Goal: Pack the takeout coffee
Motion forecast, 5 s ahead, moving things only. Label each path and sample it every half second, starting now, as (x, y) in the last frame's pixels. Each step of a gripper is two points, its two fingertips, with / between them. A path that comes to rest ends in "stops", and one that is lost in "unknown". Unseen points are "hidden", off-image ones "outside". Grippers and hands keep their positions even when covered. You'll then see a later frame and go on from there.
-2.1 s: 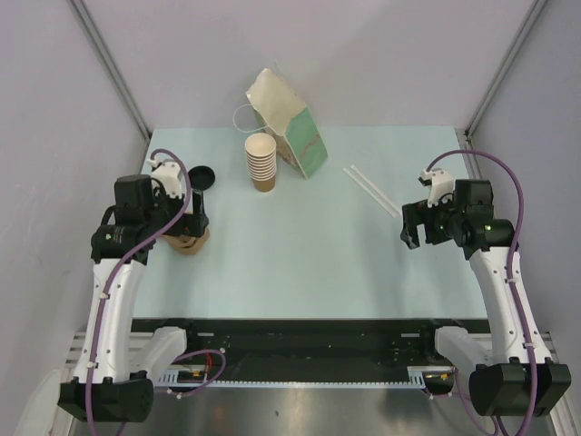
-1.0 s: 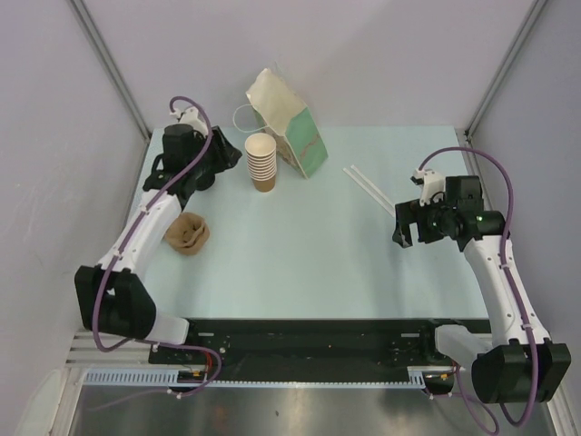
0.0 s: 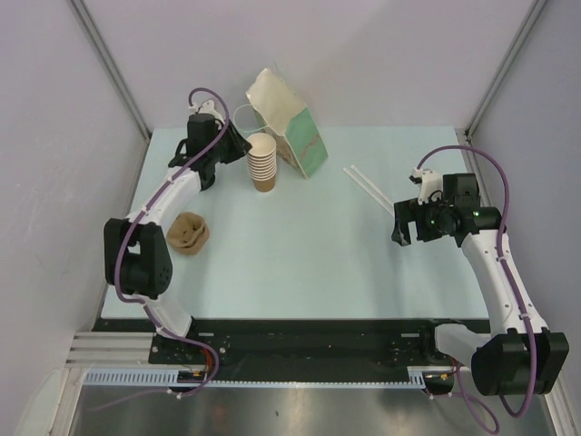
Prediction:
stack of brown paper cups: (261, 163) (263, 163) (264, 163) (262, 163) (262, 163) (261, 163) (259, 169) (252, 179) (245, 189) (245, 195) (246, 202)
brown paper cup: (261, 151) (263, 151) (263, 152) (261, 150) (261, 150) (261, 151) (258, 157) (251, 165) (244, 176) (243, 183) (245, 191)
robot's left gripper: (245, 148)/(251, 146) (248, 145)/(249, 145) (248, 146)/(248, 146) (244, 148)/(250, 145) (243, 140)/(248, 137) (246, 145)/(247, 145) (244, 149)/(244, 149) (237, 154)/(237, 154) (228, 167)/(228, 167) (228, 177)/(228, 177) (230, 183)/(230, 183)
robot's right gripper: (394, 237)/(422, 229) (394, 237)/(422, 229) (394, 236)/(422, 229) (394, 236)/(422, 229) (394, 236)/(423, 229) (394, 235)/(423, 229) (394, 236)/(423, 229) (394, 236)/(423, 229) (389, 232)/(416, 224) (357, 211)/(381, 199) (282, 163)/(299, 158)

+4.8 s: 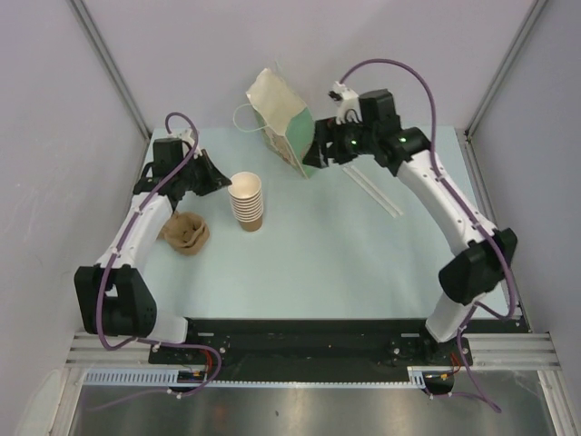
robot's left gripper: (230, 182)/(230, 182) (230, 185)/(230, 185) (231, 185)/(231, 185) (230, 186)/(230, 186) (227, 188)/(230, 187) (221, 190)/(226, 188) (226, 193)/(230, 191) (227, 194)/(227, 194) (226, 193)/(226, 193) (229, 191)/(229, 191) (226, 174)/(226, 174)
robot's right gripper: (304, 162)/(324, 155) (257, 176)/(269, 173) (255, 184)/(262, 182) (256, 185)/(262, 183) (259, 185)/(259, 185) (258, 186)/(258, 186) (257, 186)/(257, 186) (257, 187)/(257, 187) (256, 187)/(256, 187) (257, 181)/(257, 181) (255, 169)/(255, 169)

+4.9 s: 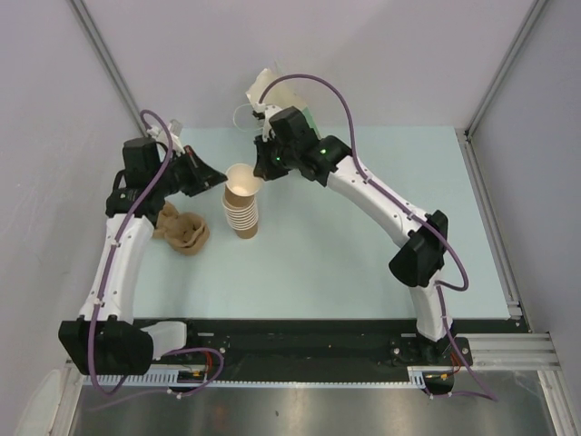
brown paper cup: (242, 184) (249, 165) (302, 199) (331, 227) (321, 243) stops
robot's left gripper: (227, 177)/(227, 177) (214, 164)/(235, 161) (201, 171)/(229, 175) (197, 177)/(225, 179) (190, 180)/(218, 180) (184, 183)/(212, 183) (175, 161)/(200, 163) (181, 169)/(197, 169) (181, 175)/(194, 174) (184, 172)/(192, 171) (187, 177)/(192, 176)
robot's right gripper: (255, 174)/(255, 174) (264, 148)/(264, 148) (345, 171)/(345, 171) (344, 217)/(344, 217) (334, 231)/(334, 231) (328, 236)/(335, 234) (340, 204)/(366, 201) (358, 185)/(384, 180) (353, 190)/(377, 184) stops

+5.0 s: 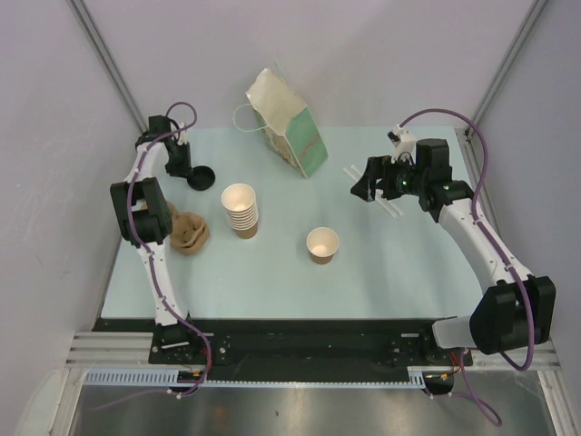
black cup lid: (201, 178) (201, 176) (194, 169) (186, 163) (185, 168) (185, 166) (196, 180) (193, 180) (189, 162) (197, 174) (199, 180)
black cup lid: hidden hidden hidden hidden hidden hidden (218, 255) (204, 264) (200, 279) (202, 283) (202, 283)
robot's left gripper: (187, 177)/(192, 176) (189, 175)/(189, 175) (185, 172)/(185, 172) (173, 160)/(173, 160) (171, 172)/(171, 172) (171, 165)/(171, 165) (186, 176)/(186, 176) (185, 181)/(185, 181) (175, 155)/(175, 155) (186, 174)/(187, 174) (180, 174)/(199, 174)
robot's right gripper: (353, 190)/(376, 185) (353, 188)/(376, 184) (350, 187)/(371, 183) (328, 168)/(348, 158) (288, 175)/(307, 163) (267, 158)/(284, 148) (249, 177)/(260, 175) (248, 185)/(258, 181) (293, 163)/(307, 159) (301, 170)/(315, 165) (313, 167)/(330, 161)

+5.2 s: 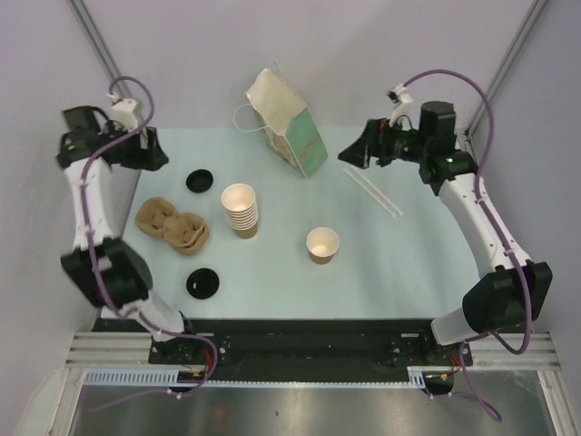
black cup lid: (202, 283) (202, 283) (203, 282) (205, 274) hidden hidden (221, 259) (257, 222) (270, 169) (278, 174) (284, 175)
robot's left gripper: (147, 155)/(171, 160) (199, 260)/(205, 283) (204, 281)/(202, 304) (207, 289)/(207, 289) (231, 270)/(228, 283) (202, 270)/(202, 287) (204, 282)/(203, 283) (271, 245)/(271, 245) (282, 186)/(282, 186) (289, 207)/(289, 207) (295, 201)/(295, 201)
robot's right gripper: (340, 155)/(359, 150) (370, 171)/(386, 170) (357, 185)/(374, 180) (363, 185)/(380, 180) (353, 202)/(369, 195) (352, 203)/(368, 196) (351, 203)/(367, 197) (359, 197)/(377, 186) (336, 162)/(341, 160) (314, 164)/(311, 165) (305, 171)/(303, 172)

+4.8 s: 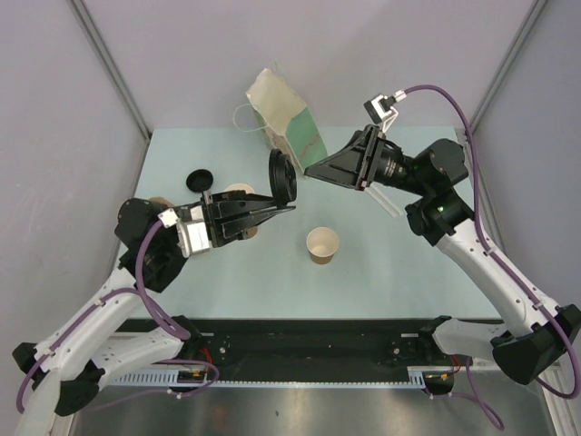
black cup lid: (282, 176) (286, 174) (290, 177) (301, 179) (312, 190) (328, 217) (330, 232) (326, 238) stops
robot's left gripper: (294, 204)/(294, 204) (298, 200)/(298, 200) (301, 203)/(301, 203) (292, 192)/(300, 222) (272, 192)/(288, 232) (289, 206)/(301, 230) (315, 229)/(316, 230) stops
robot's right gripper: (308, 168)/(305, 169) (299, 176)/(297, 177) (296, 177)/(295, 177) (305, 167)/(305, 167) (330, 188)/(330, 188) (346, 214)/(346, 214) (339, 226)/(339, 226) (337, 229)/(337, 229) (333, 229)/(333, 229) stops

